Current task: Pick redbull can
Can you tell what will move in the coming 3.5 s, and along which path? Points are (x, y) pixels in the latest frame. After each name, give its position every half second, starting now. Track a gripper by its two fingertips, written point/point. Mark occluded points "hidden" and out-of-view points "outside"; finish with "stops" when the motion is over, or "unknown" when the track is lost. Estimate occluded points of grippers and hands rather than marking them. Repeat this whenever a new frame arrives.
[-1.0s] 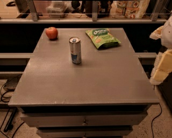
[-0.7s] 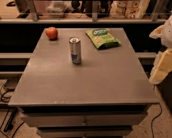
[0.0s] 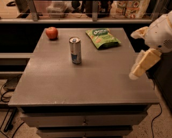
silver and blue Red Bull can: (76, 50) (76, 50) (76, 50) (76, 50) (76, 50) (76, 50) (76, 47) (77, 43)
robot gripper: (132, 77)/(132, 35) (120, 73)/(123, 35) (108, 70)/(113, 34) (93, 66)/(100, 34) (82, 63)/(89, 35) (76, 62)/(82, 37) (74, 56)/(78, 35) (74, 46)/(77, 31)

